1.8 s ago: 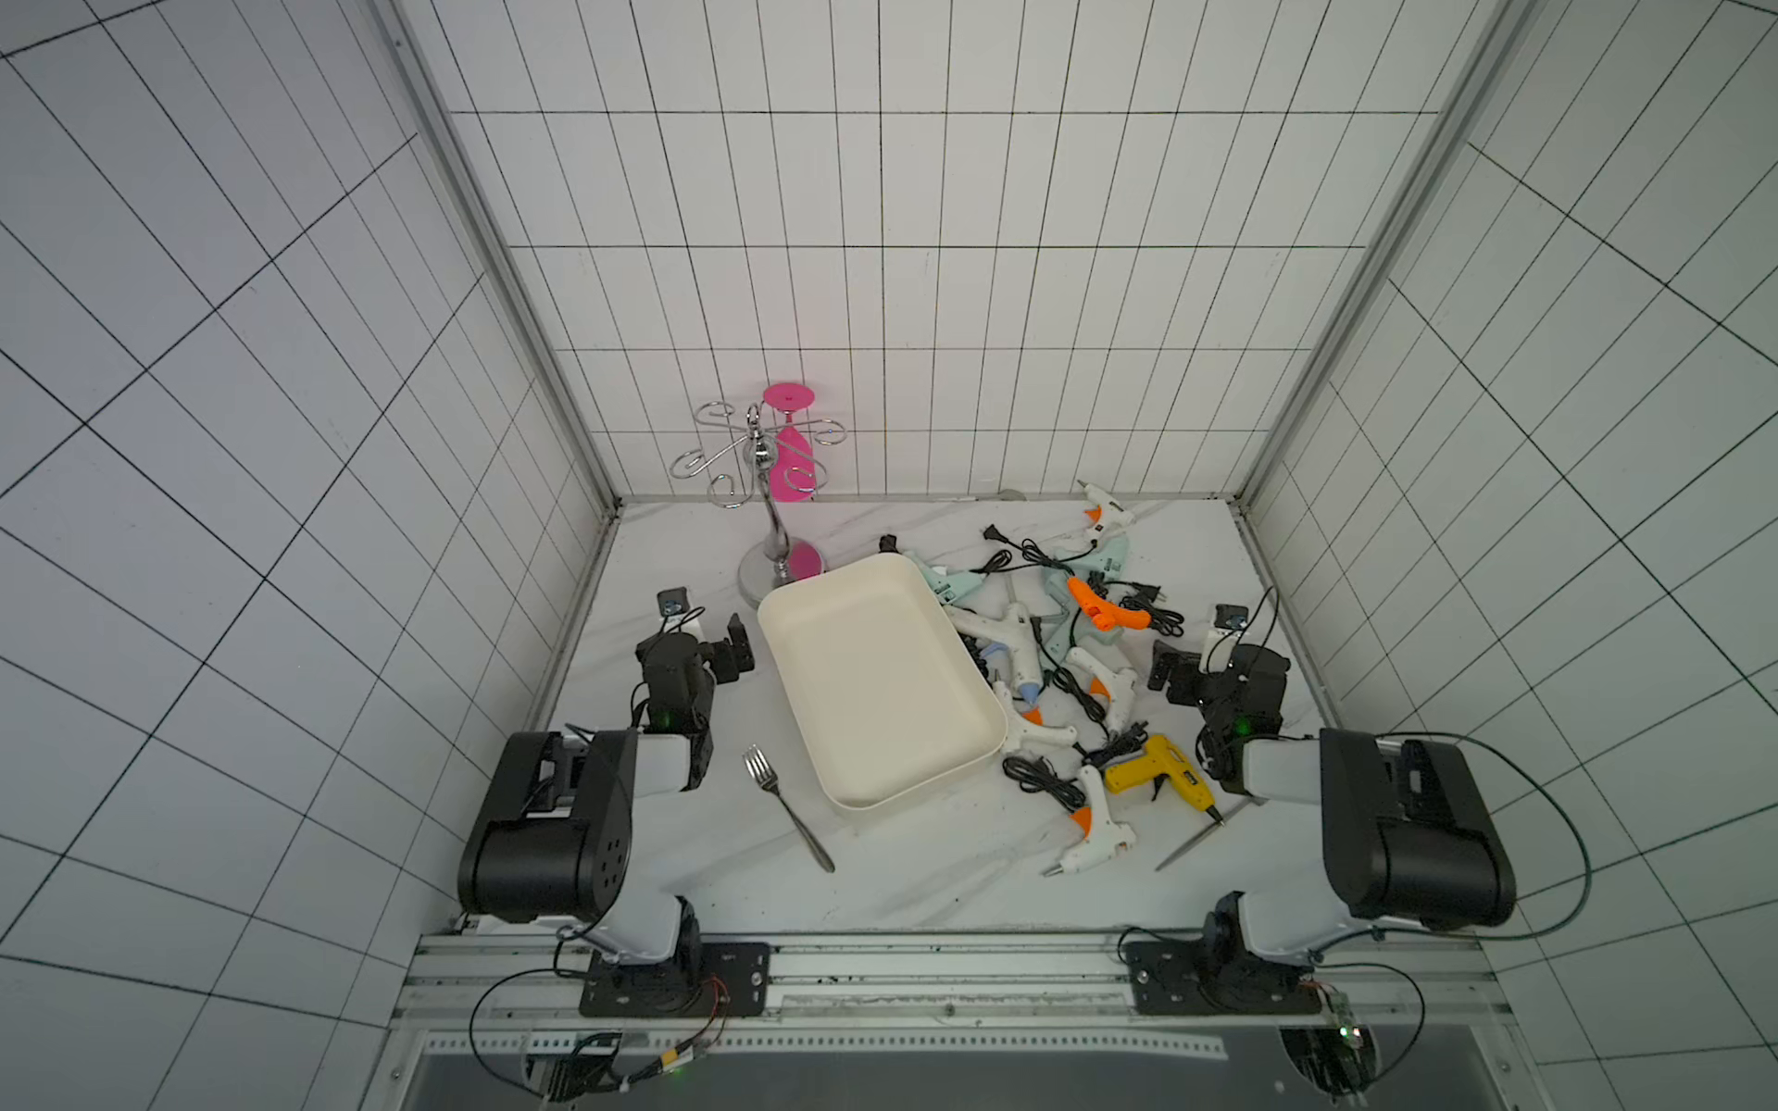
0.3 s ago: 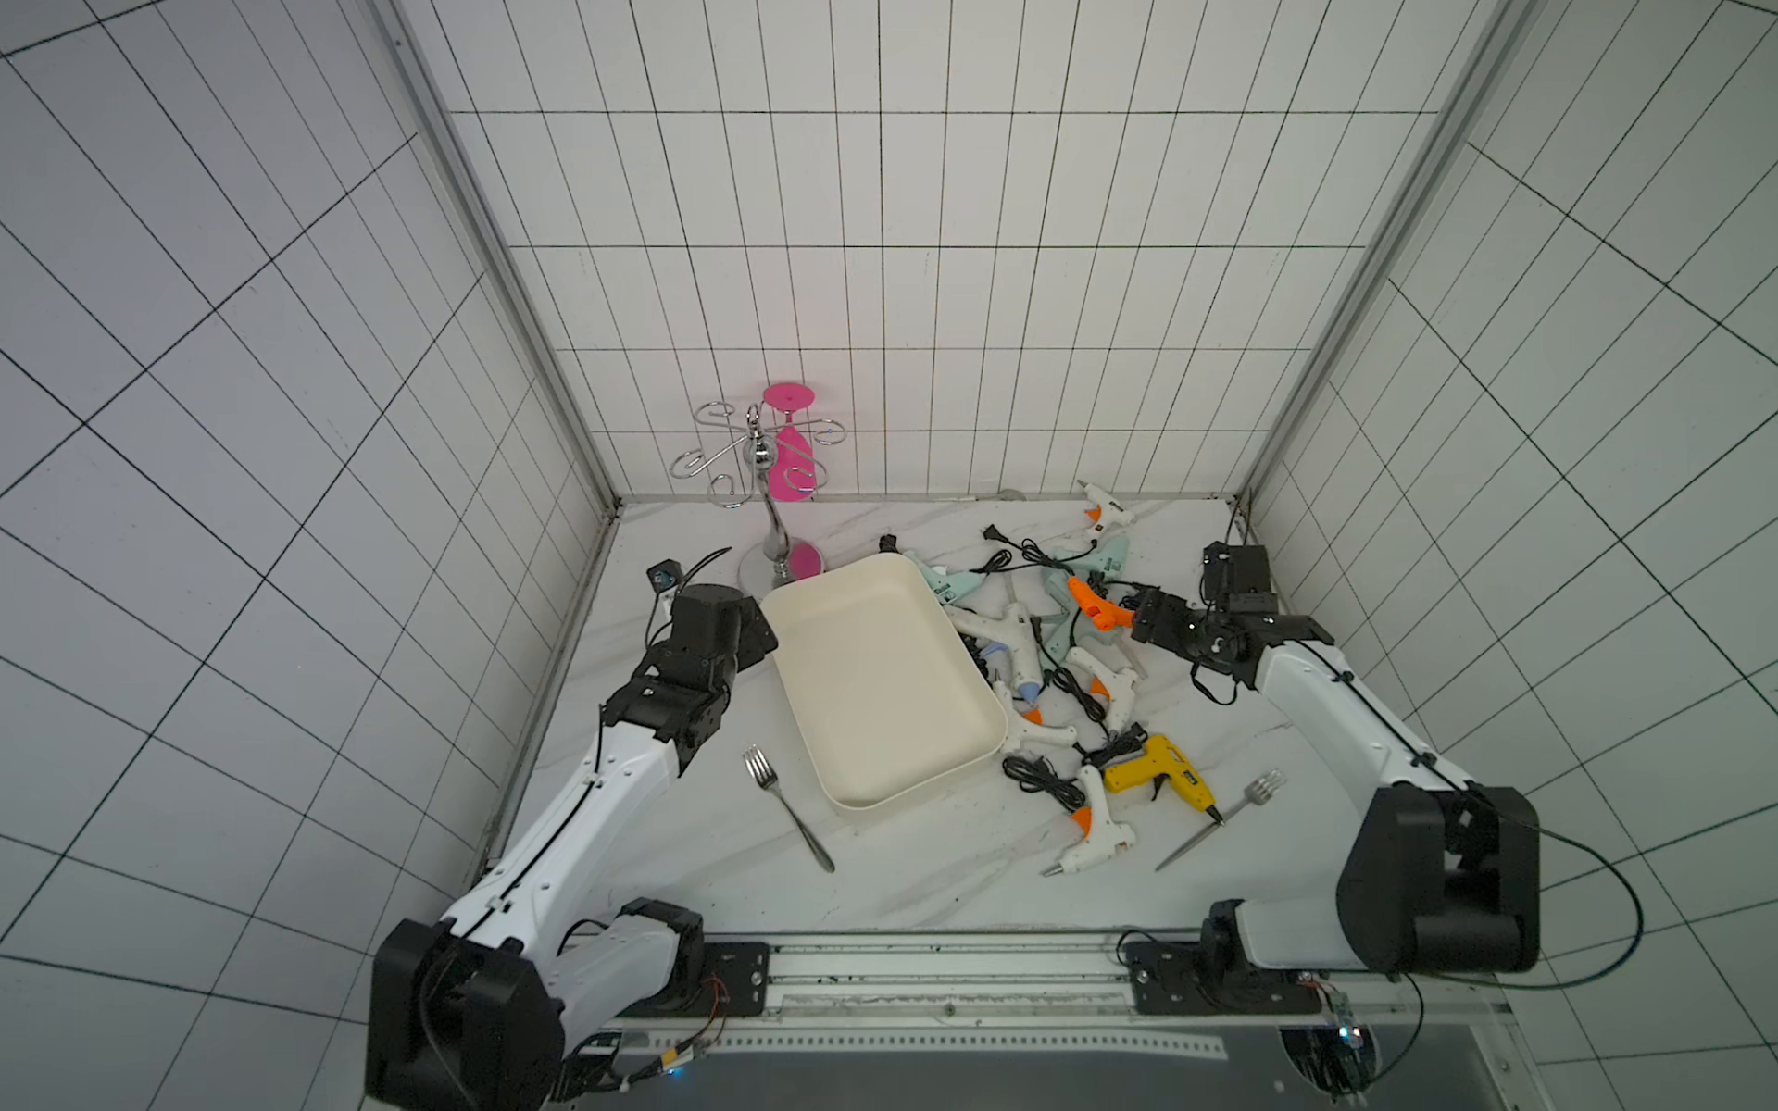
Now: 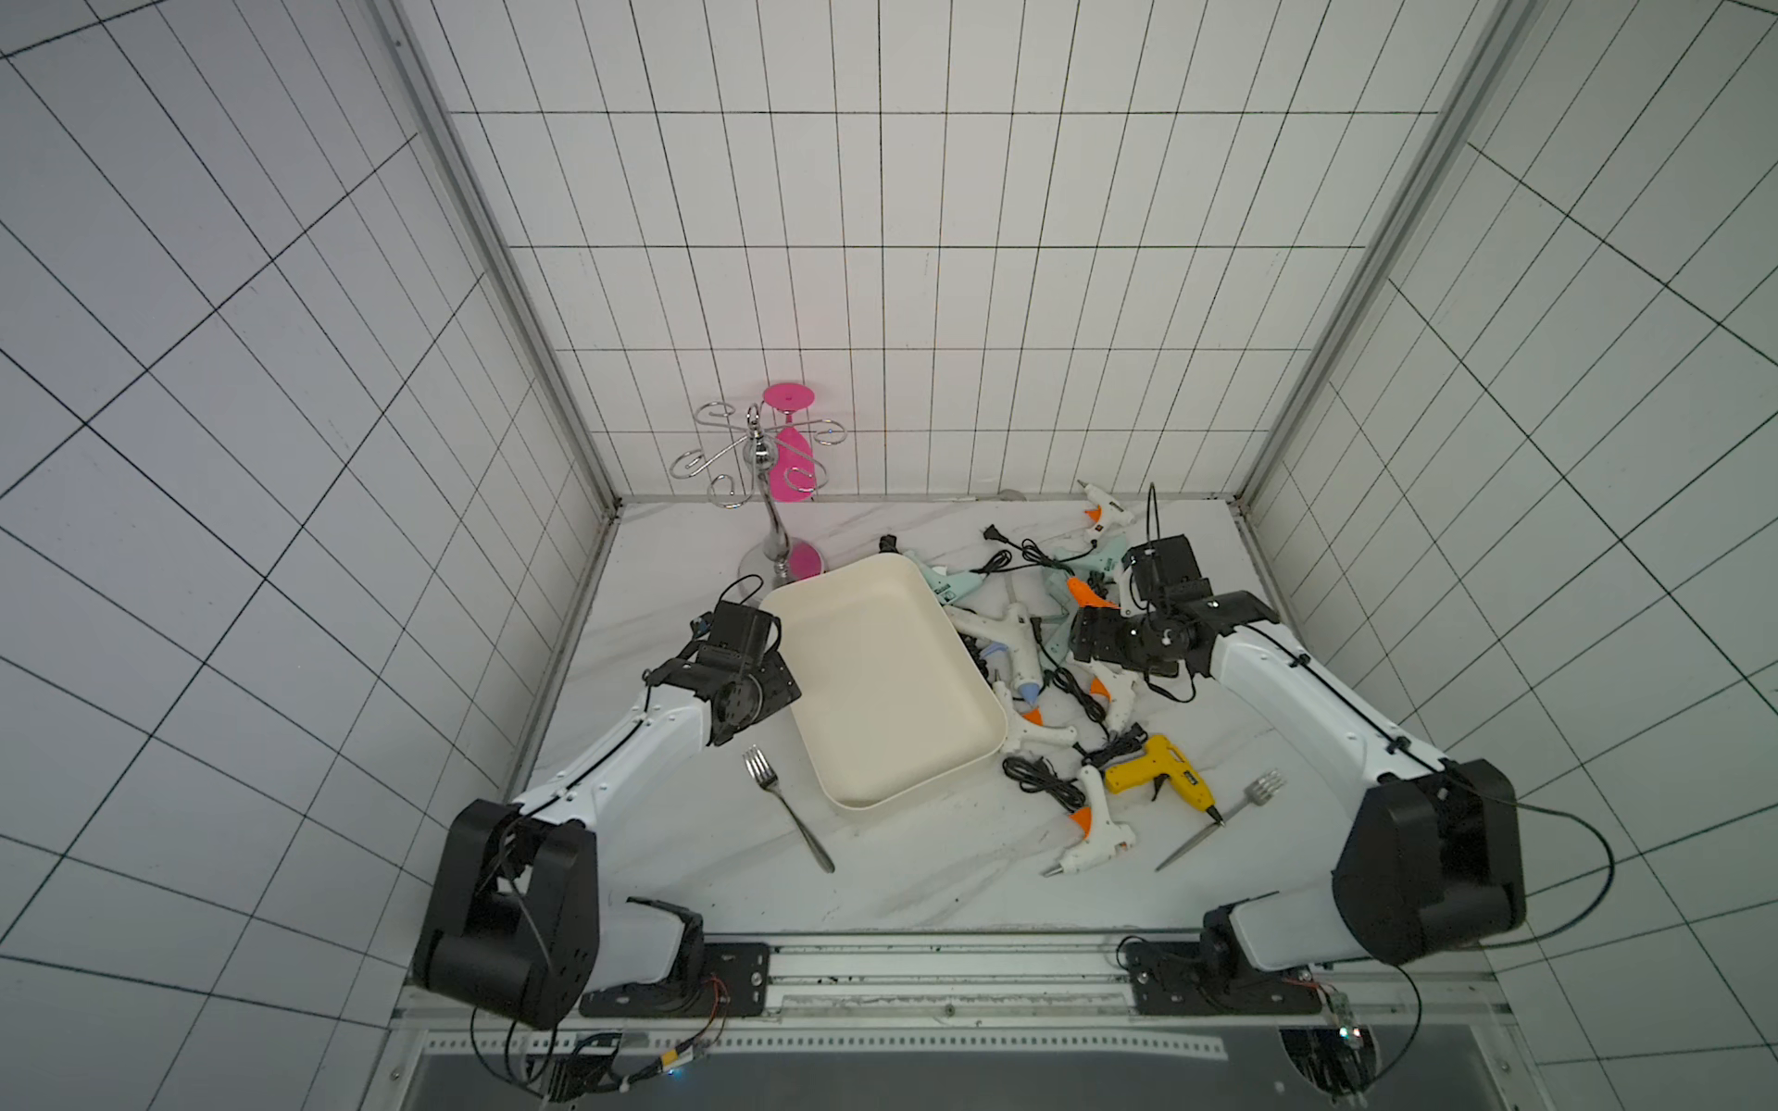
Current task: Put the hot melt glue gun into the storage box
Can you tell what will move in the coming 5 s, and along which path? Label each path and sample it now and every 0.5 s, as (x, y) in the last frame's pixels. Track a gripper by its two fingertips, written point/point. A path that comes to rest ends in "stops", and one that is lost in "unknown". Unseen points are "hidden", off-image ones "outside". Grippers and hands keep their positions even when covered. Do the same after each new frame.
white glue gun with orange trigger: (1108, 683) (1108, 683) (1111, 683) (1114, 683) (1116, 684) (1118, 685) (1120, 686) (1126, 690) (1142, 703) stops
orange glue gun: (1103, 605) (1103, 605) hidden hidden hidden hidden hidden hidden (1128, 647) (1128, 647) hidden
robot's left gripper: (735, 714)/(784, 685) (769, 703)/(788, 694) (764, 689)/(767, 689) (775, 687)/(778, 687) (767, 686)/(775, 687) (754, 684)/(786, 689) (786, 652)/(826, 661) (841, 631)/(881, 649) (883, 624)/(924, 651) (912, 618)/(952, 647) (905, 631)/(945, 660)
robot's right gripper: (1073, 642)/(1130, 653) (1045, 678)/(1099, 686) (1032, 656)/(1084, 661) (1030, 656)/(1075, 653) (1016, 664)/(1060, 653) (1018, 656)/(1045, 648) (1023, 658)/(1052, 649) (1036, 663)/(1059, 656) (1081, 654)/(1092, 650) (1059, 700)/(1096, 689) (1058, 710)/(1084, 707)

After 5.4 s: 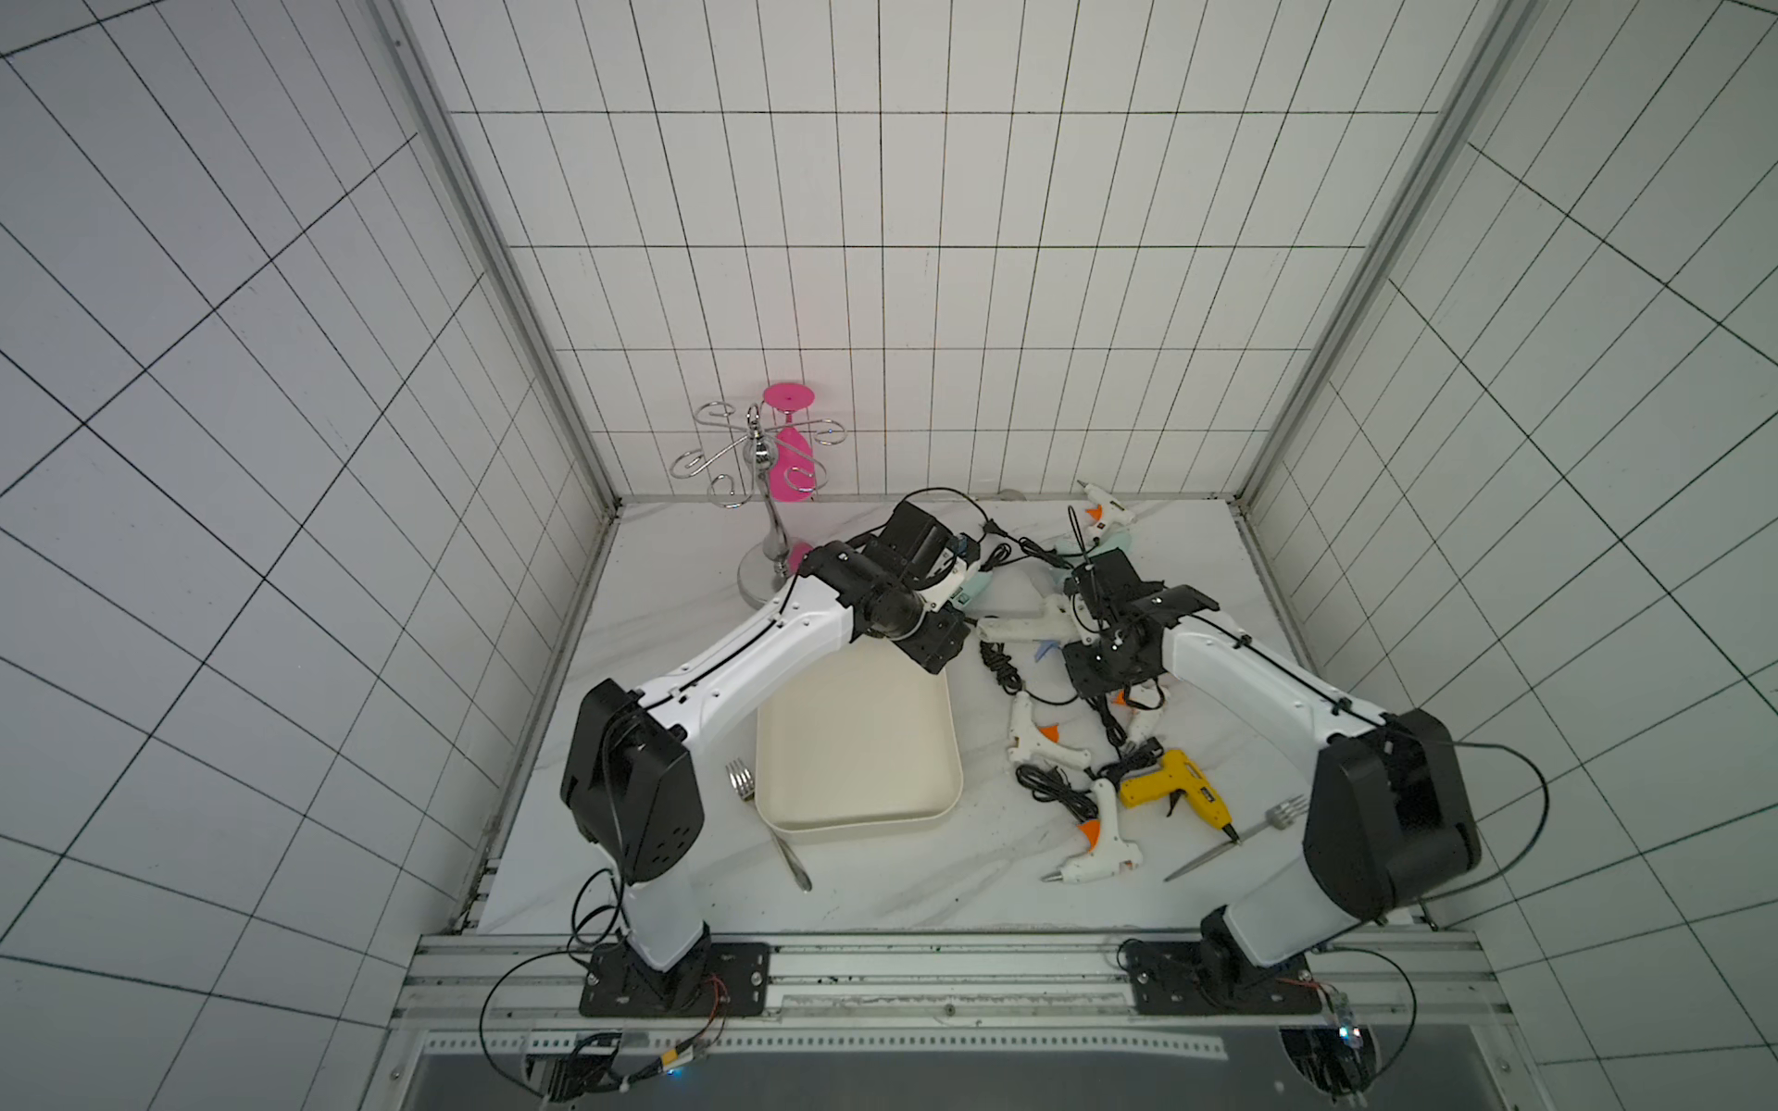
white glue gun with blue trigger: (1036, 633) (1039, 650) (1042, 637) (1048, 622) (1029, 533) (932, 483) (866, 612) (859, 626) (859, 629) stops
robot's left gripper: (917, 619)/(959, 652) (967, 599)/(1007, 645) (990, 633)/(1024, 677) (1020, 667)/(1031, 685) (1031, 562)/(1051, 577) (891, 567)/(916, 574) (821, 657)/(845, 662) (825, 677)/(848, 682) (839, 672)/(861, 675) (816, 679)/(838, 682) (809, 672)/(849, 675)
robot's right gripper: (1075, 682)/(1102, 674) (1081, 686)/(1108, 670) (1085, 665)/(1112, 647) (1090, 657)/(1117, 635) (1166, 592)/(1260, 582) (1114, 604)/(1195, 595) (1082, 657)/(1153, 654) (1095, 683)/(1166, 686) (1103, 685)/(1174, 690) stops

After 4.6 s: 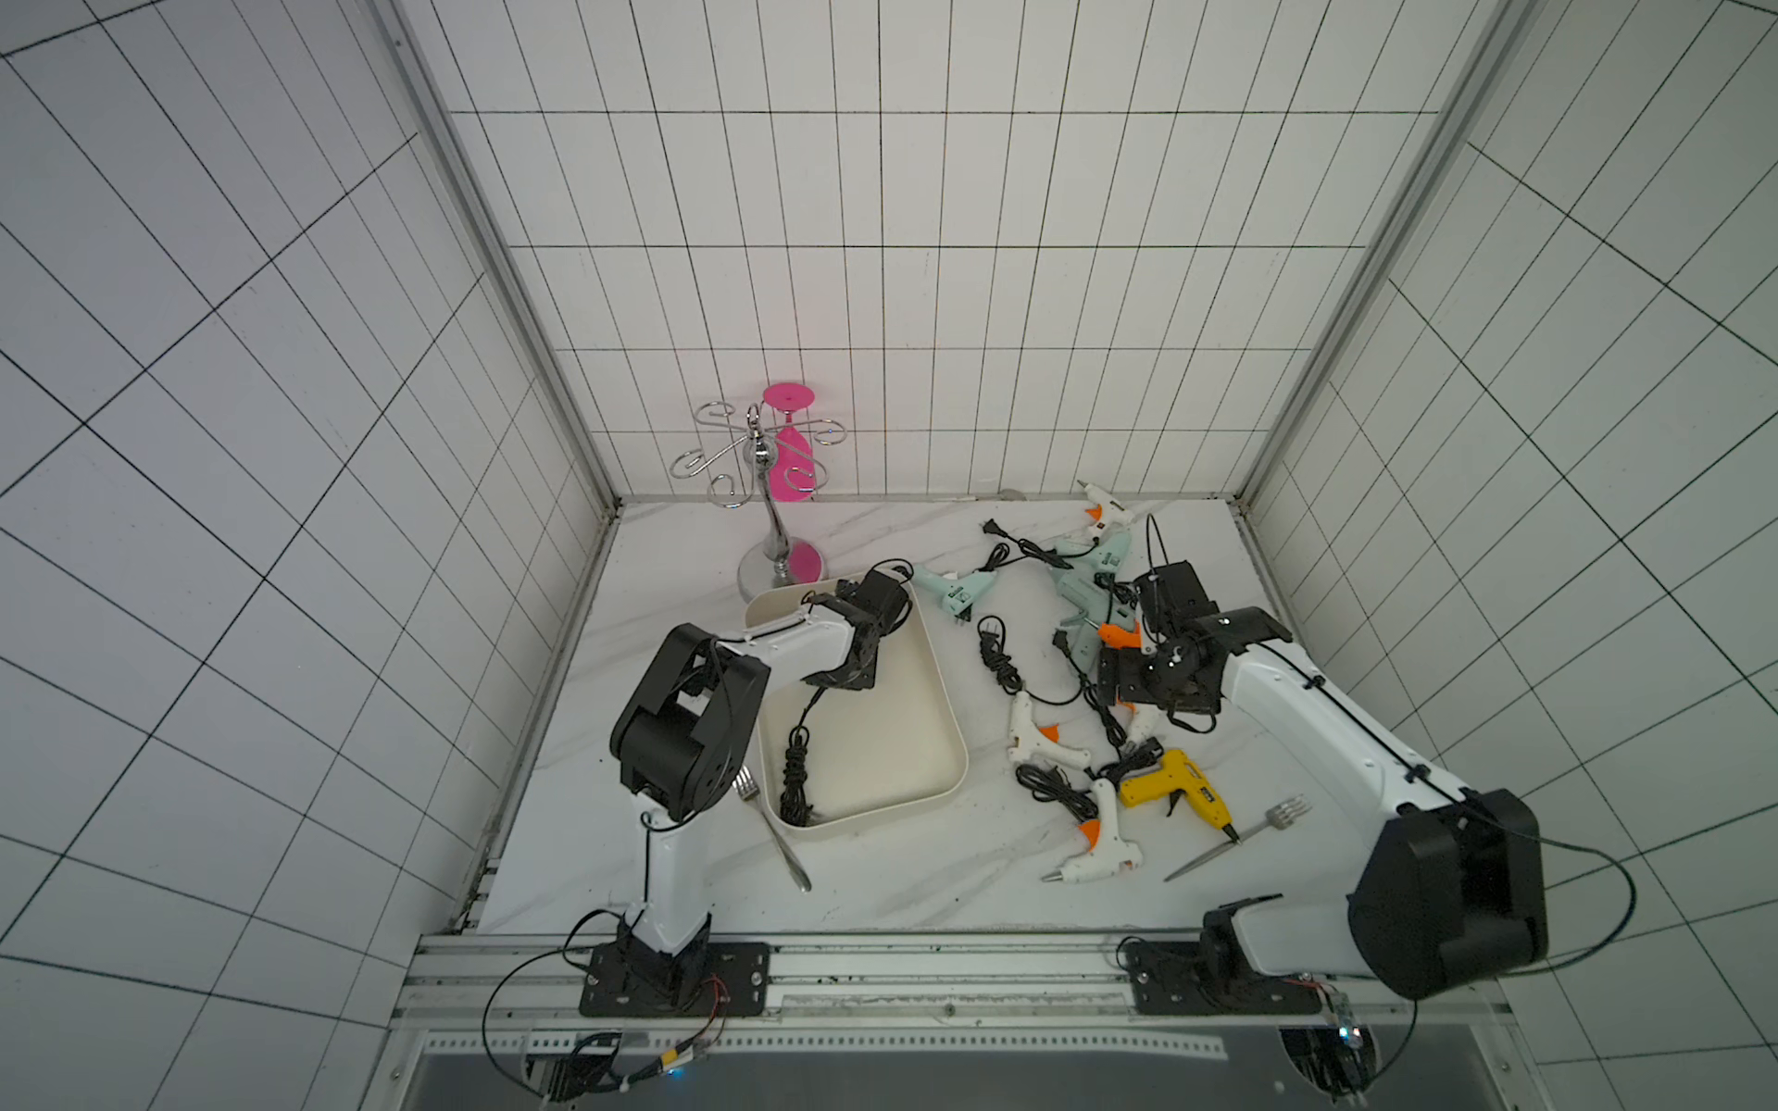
white glue gun with orange trigger: (1142, 703) (1142, 703) (1142, 703) (1142, 703) (1142, 703) (1127, 674) (1112, 645) (1095, 631) (1079, 639) (1067, 645) (1062, 647)
robot's left gripper: (819, 673)/(841, 676) (809, 674)/(851, 677) (823, 651)/(879, 653) (853, 690)/(902, 687) (876, 621)/(927, 625) (883, 618)/(935, 633) (945, 596)/(994, 639) (995, 603)/(1038, 657) (1012, 620)/(1046, 671) stops
robot's right gripper: (1105, 689)/(1175, 696) (1108, 690)/(1179, 700) (1132, 694)/(1203, 708) (1138, 713)/(1200, 725) (1126, 722)/(1176, 734) (1139, 726)/(1161, 731) (1152, 673)/(1176, 673) (1114, 668)/(1136, 659) (1094, 677)/(1114, 665) stops

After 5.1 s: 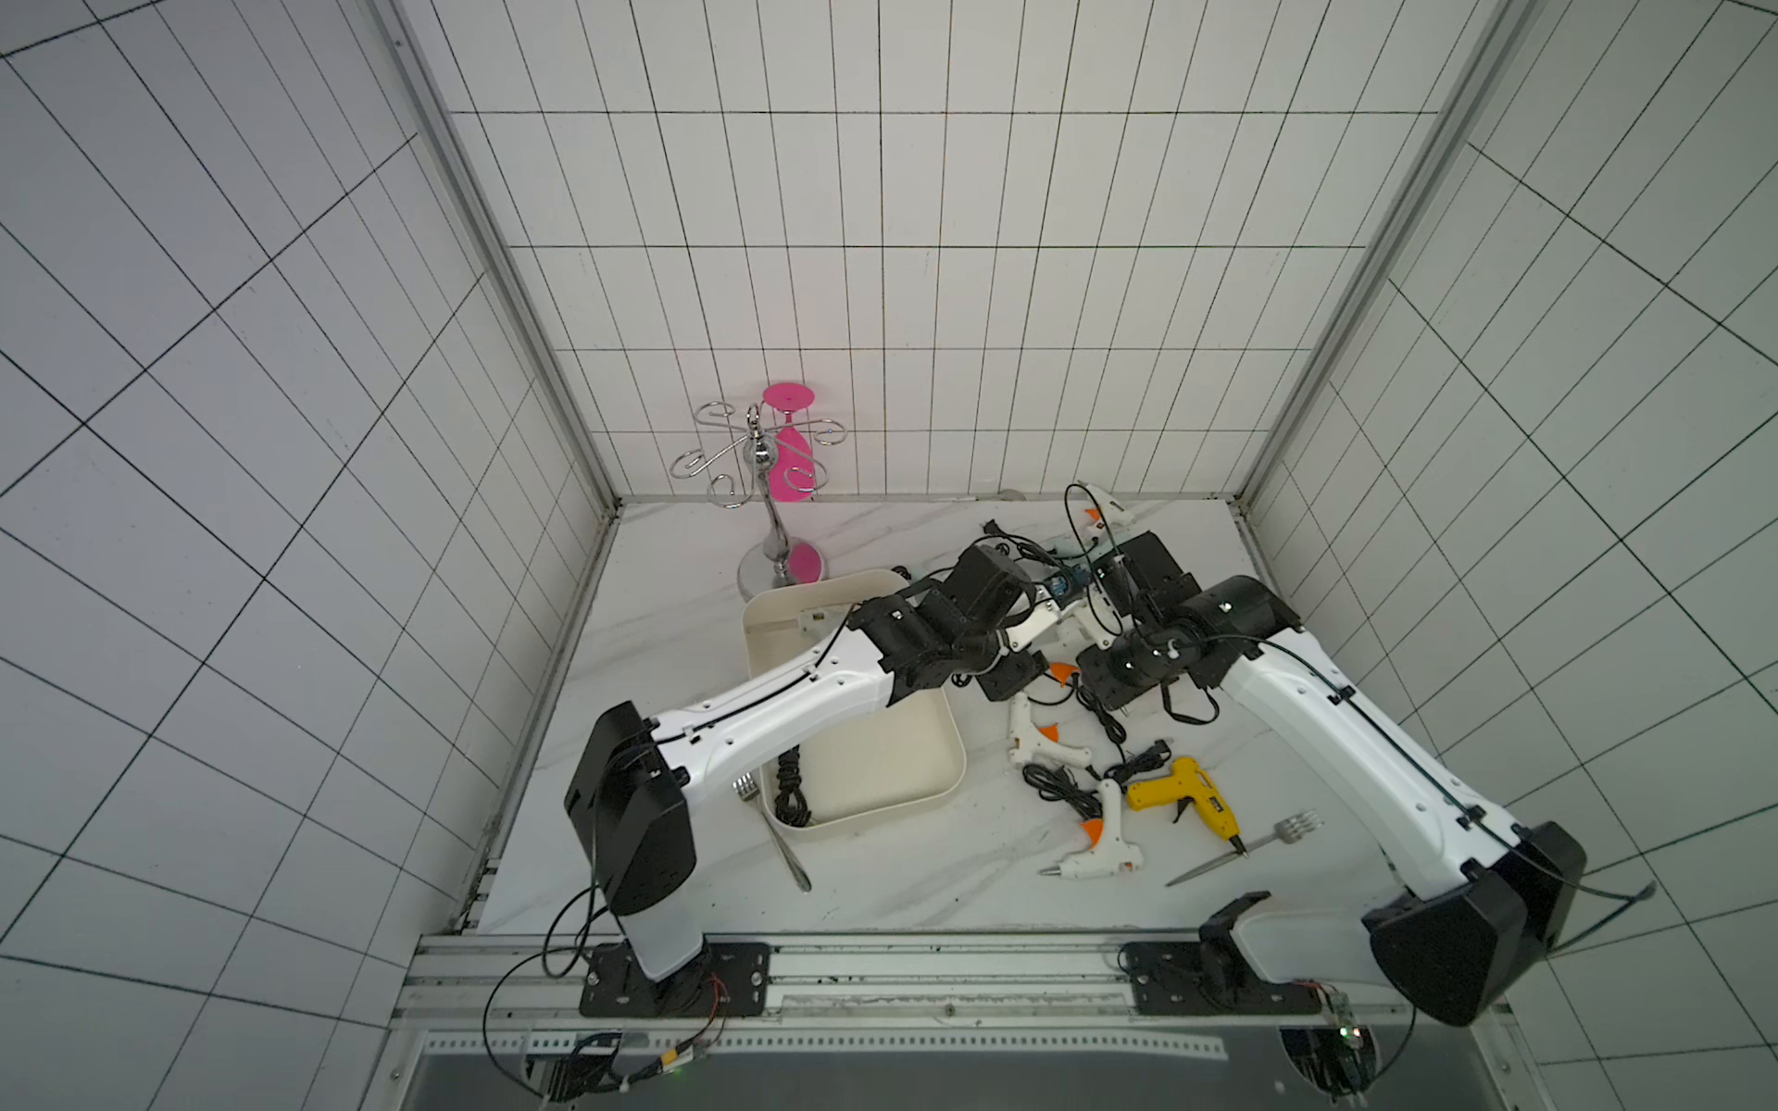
white glue gun with orange trigger: (1061, 647) (1050, 645) (1046, 644) (1047, 637) (1029, 531) (881, 534) (813, 649) (807, 662) stops
robot's left gripper: (1016, 629)/(1041, 667) (983, 645)/(1010, 683) (1002, 638)/(1023, 666) (1008, 651)/(1019, 667) (985, 545)/(1002, 554) (842, 585)/(860, 587) (805, 655)/(822, 654) (793, 692)/(808, 688) (768, 710)/(812, 694) (775, 634)/(827, 624) (831, 659)/(873, 656)
robot's right gripper: (1086, 682)/(1105, 670) (1074, 674)/(1093, 662) (1067, 677)/(1085, 666) (1059, 679)/(1091, 660) (1155, 592)/(1233, 597) (1116, 620)/(1182, 629) (1100, 647)/(1161, 658) (1090, 662)/(1149, 672) (1090, 670)/(1151, 680) stops

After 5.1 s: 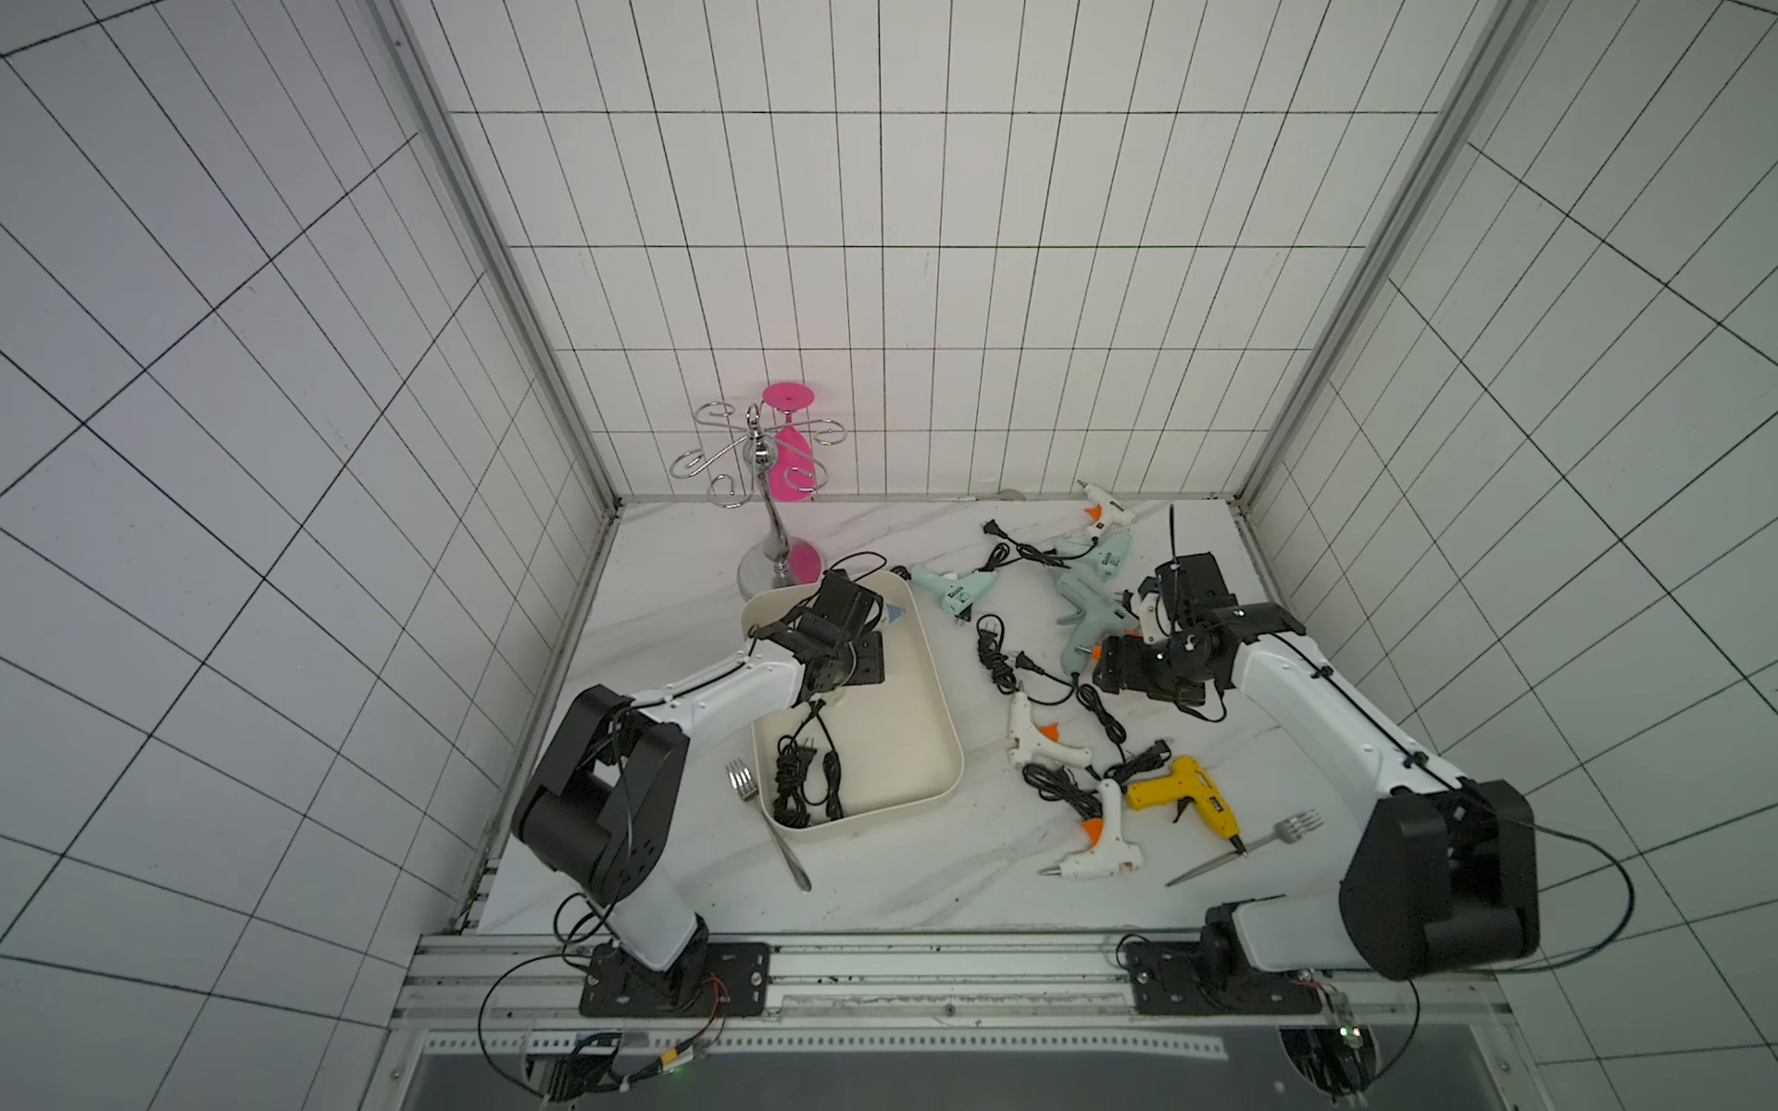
white glue gun with orange trigger: (1036, 739) (1036, 739) (1036, 739) (1036, 739) (1034, 730) (1034, 714) (1034, 714) (1031, 698) (1031, 646) (1013, 609) (999, 601)
robot's left gripper: (833, 661)/(875, 658) (796, 685)/(838, 682) (808, 622)/(859, 623) (678, 695)/(729, 672) (724, 701)/(768, 688) (775, 676)/(818, 674) (779, 653)/(823, 652) (796, 624)/(841, 623) (853, 625)/(898, 622) (939, 599)/(980, 591) (967, 600)/(999, 593)
robot's right gripper: (1094, 679)/(1149, 687) (1100, 685)/(1151, 694) (1055, 752)/(1110, 742) (1052, 766)/(1107, 749) (1045, 756)/(1094, 739) (1042, 753)/(1081, 746) (1048, 746)/(1088, 732) (1044, 748)/(1063, 740) (1051, 693)/(1069, 686) (1022, 658)/(1041, 649) (1003, 657)/(1023, 647)

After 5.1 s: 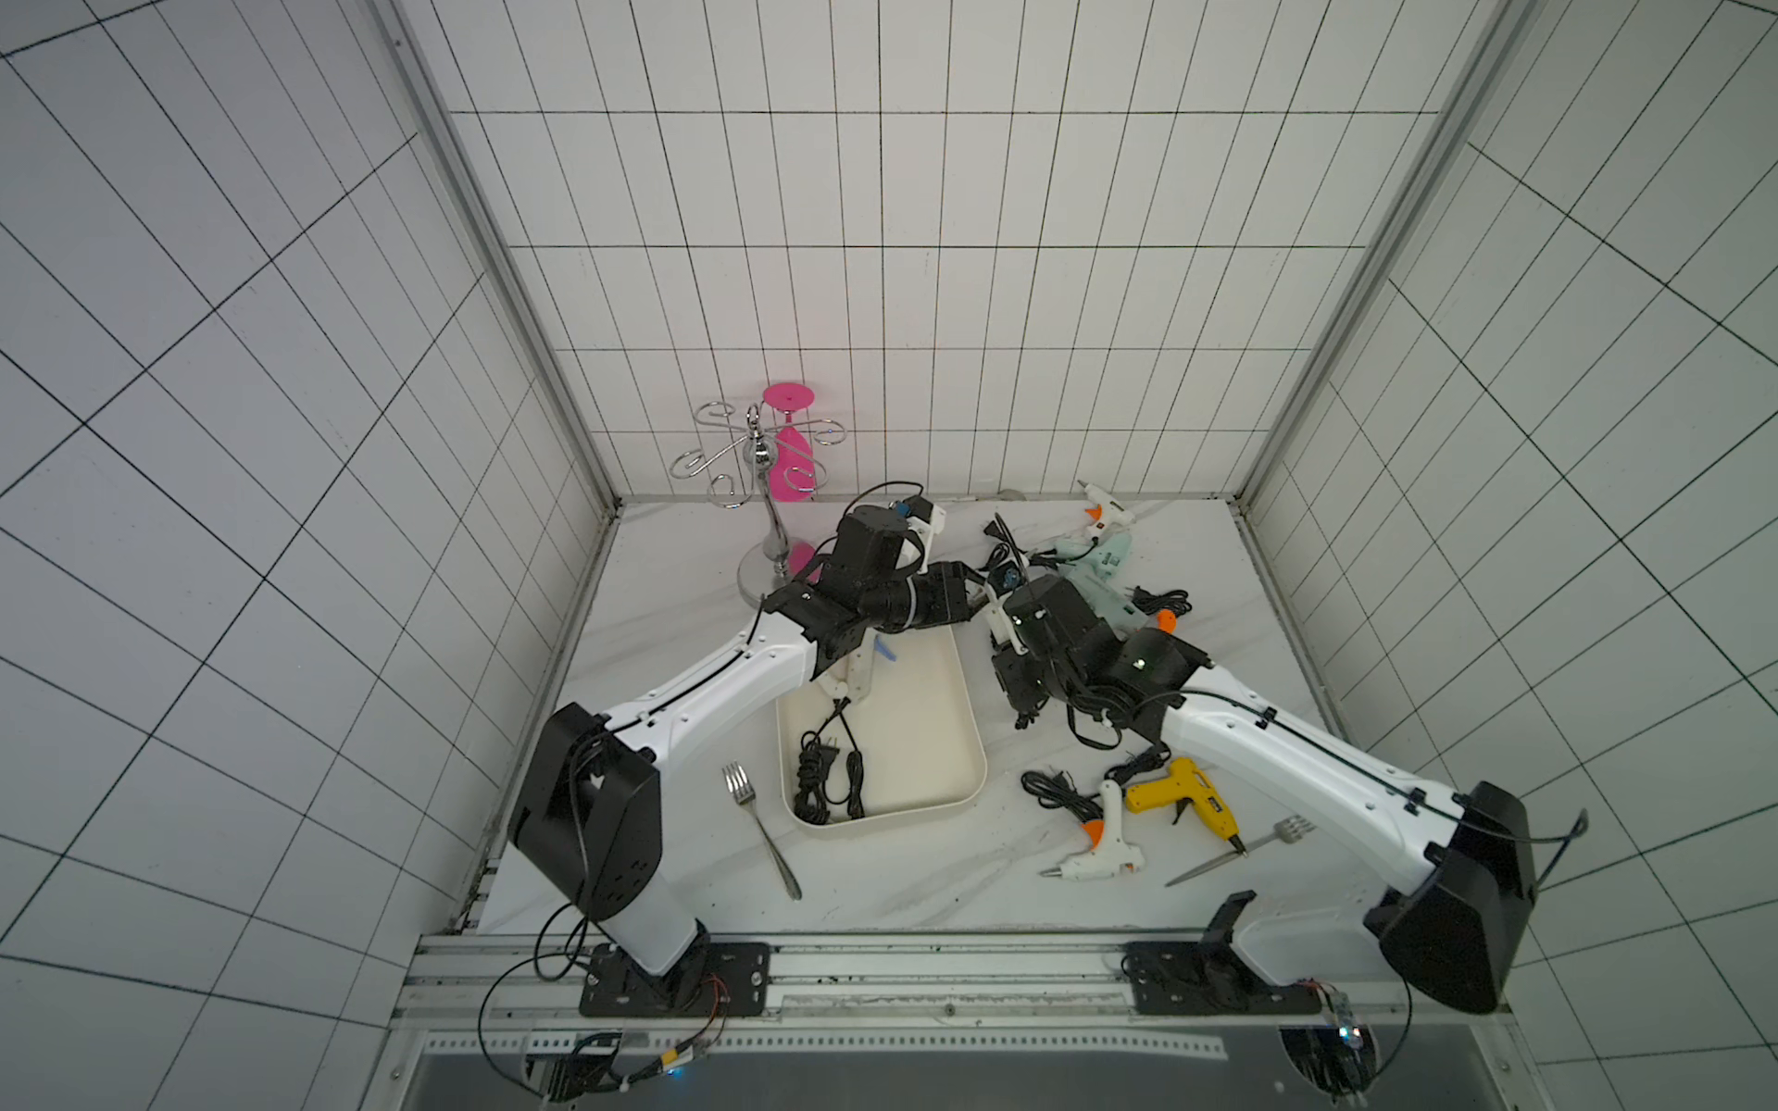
white glue gun with orange trigger: (997, 600) (997, 597) (992, 594) (925, 554) (868, 552) (846, 674) (829, 692) (823, 694) stops
robot's left gripper: (971, 597)/(997, 591) (997, 600)/(1018, 594) (1006, 603)/(1017, 600) (972, 508)/(982, 506) (876, 572)/(885, 568) (854, 686)/(866, 684) (806, 684)/(842, 685) (801, 634)/(845, 638) (836, 703)/(869, 701) (842, 679)/(878, 677) (848, 630)/(886, 633)
robot's right gripper: (1003, 657)/(1022, 647) (1006, 649)/(1025, 640) (992, 651)/(1042, 629) (1117, 581)/(1205, 575) (1059, 622)/(1134, 609) (1041, 664)/(1110, 650) (1033, 675)/(1099, 661) (1055, 698)/(1124, 689) (1090, 730)/(1151, 735) (1102, 783)/(1149, 790) (1097, 796)/(1134, 803)

